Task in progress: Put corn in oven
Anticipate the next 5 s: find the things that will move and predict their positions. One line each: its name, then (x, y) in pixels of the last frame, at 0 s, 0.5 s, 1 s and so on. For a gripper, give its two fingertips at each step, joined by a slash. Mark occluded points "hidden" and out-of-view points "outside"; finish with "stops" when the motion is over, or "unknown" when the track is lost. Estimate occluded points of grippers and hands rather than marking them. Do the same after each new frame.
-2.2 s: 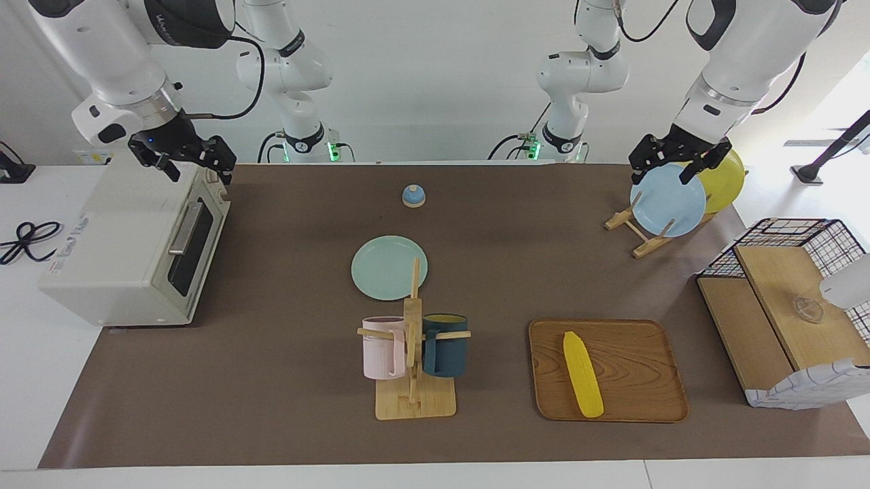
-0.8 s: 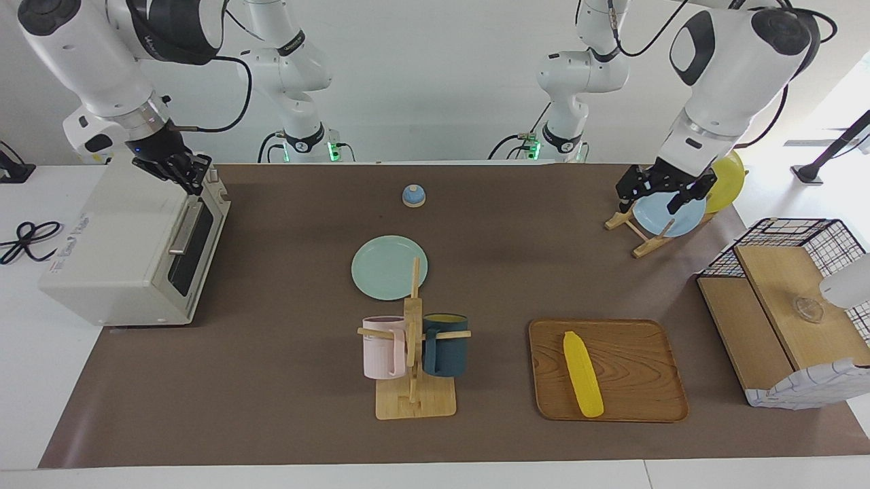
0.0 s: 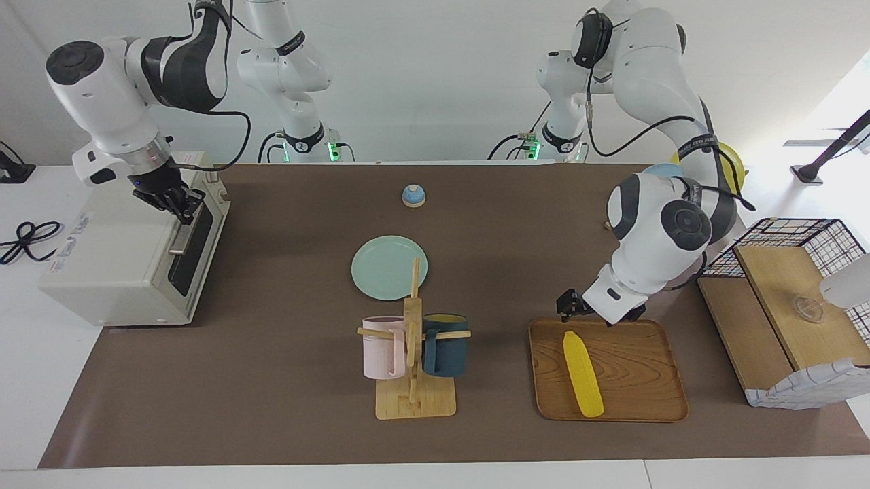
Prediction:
yellow corn cob: (583, 374) (583, 374) (583, 374) (584, 372) (587, 353) (535, 276) (459, 212) (419, 227) (400, 252) (395, 264) (393, 267)
oven door with glass window: (197, 250) (197, 250) (197, 250) (197, 250) (198, 250) (204, 251) (216, 254) (227, 259) (234, 265) stops
robot's left gripper: (567, 321)/(608, 324) (567, 355)/(608, 357) (567, 370)/(607, 373) (571, 374)/(602, 376) (574, 361)/(597, 363) (543, 264)/(566, 263) (436, 209)/(457, 207) (405, 225)/(426, 225) (386, 249)/(406, 249) (382, 265)/(402, 266) (380, 266)/(407, 266)
robot's right gripper: (188, 222)/(189, 222) (173, 221)/(173, 221) (176, 224)/(176, 224) (181, 228)/(182, 228) (184, 230)/(184, 230) (205, 234)/(205, 234) (236, 247)/(236, 247) (259, 264)/(259, 264) (272, 276)/(273, 276) (274, 280)/(275, 280) (281, 279)/(289, 280)

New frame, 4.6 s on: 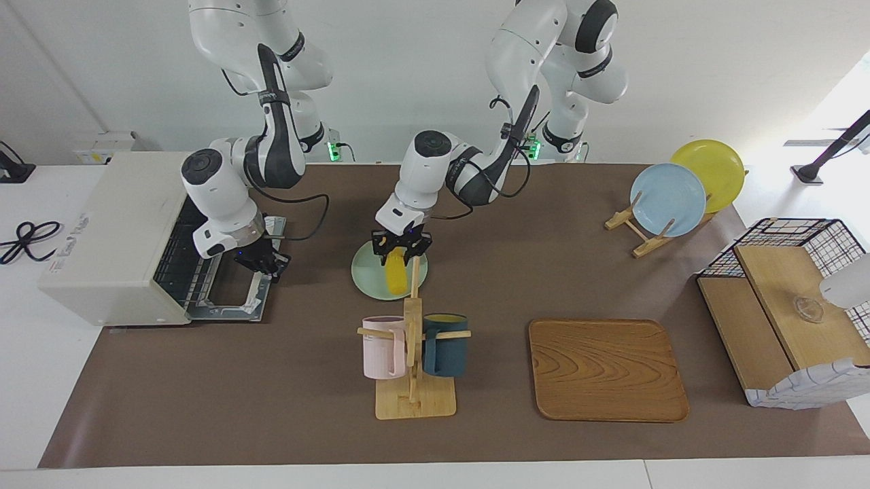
yellow corn cob: (394, 266) (393, 268) (393, 268) (393, 268) (393, 268) (392, 266) (372, 266) (308, 266) (235, 254) (206, 250) (187, 256)
pale green plate: (389, 268) (389, 268) (389, 268) (389, 268) (389, 268) (389, 268) (372, 268) (309, 269) (236, 253) (209, 247) (189, 253)
robot's left gripper: (382, 267)/(402, 267) (379, 265)/(412, 266) (431, 252)/(469, 253) (535, 219)/(577, 221) (614, 179)/(658, 179) (620, 161)/(664, 161) (628, 181)/(673, 179) (628, 178)/(673, 177) (628, 178)/(673, 177) (628, 178)/(673, 177) (637, 178)/(682, 177)
robot's right gripper: (276, 281)/(276, 281) (286, 275)/(301, 277) (311, 261)/(347, 267) (398, 253)/(436, 262) (416, 280)/(437, 285) (412, 278)/(429, 282) (412, 273)/(413, 274) (346, 276)/(347, 276) (276, 259)/(277, 260) (244, 253)/(245, 253) (227, 259)/(228, 260)

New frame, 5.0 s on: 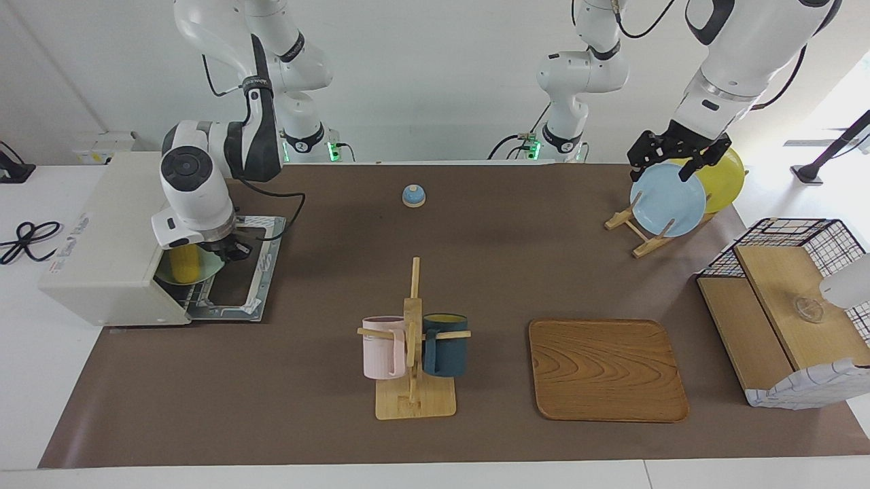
yellow corn cob: (185, 257) (178, 258) (193, 255) (192, 252) (196, 248) (196, 247) (196, 247) (196, 247) (183, 245) (167, 249) hidden
pale green plate: (188, 254) (182, 255) (188, 254) (191, 252) (193, 251) (193, 250) (193, 250) (193, 250) (182, 247) (163, 250) hidden
oven door with glass window: (238, 268) (238, 268) (238, 268) (238, 268) (238, 268) (238, 268) (238, 268) (237, 266) (228, 259) (204, 250) (199, 250)
robot's right gripper: (225, 259)/(226, 260) (221, 262)/(222, 262) (222, 262)/(230, 264) (237, 254)/(246, 257) (274, 264)/(275, 264) (282, 269)/(283, 269) (284, 270)/(285, 270) (277, 266)/(277, 266) (259, 252)/(259, 252) (210, 231)/(211, 231) (187, 214)/(187, 214)

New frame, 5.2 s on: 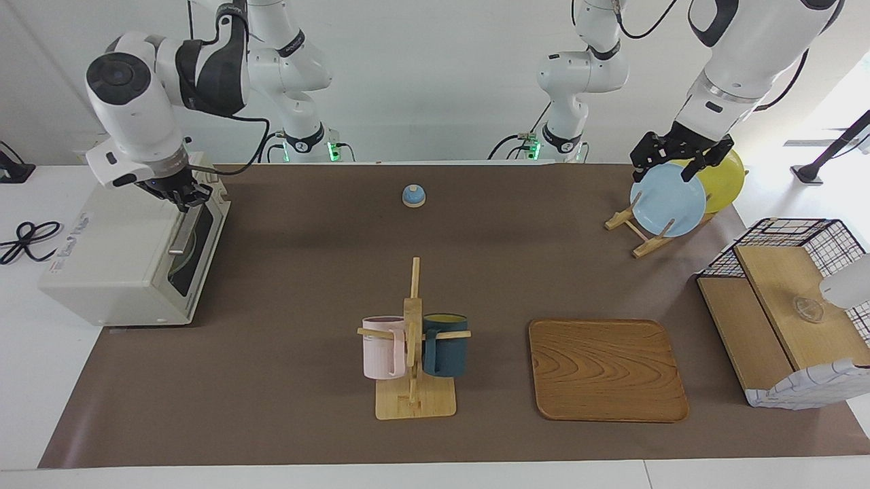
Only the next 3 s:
robot's right gripper: (181, 199)/(181, 199) (190, 182)/(193, 182) (183, 164)/(216, 168) (170, 163)/(220, 166) stops

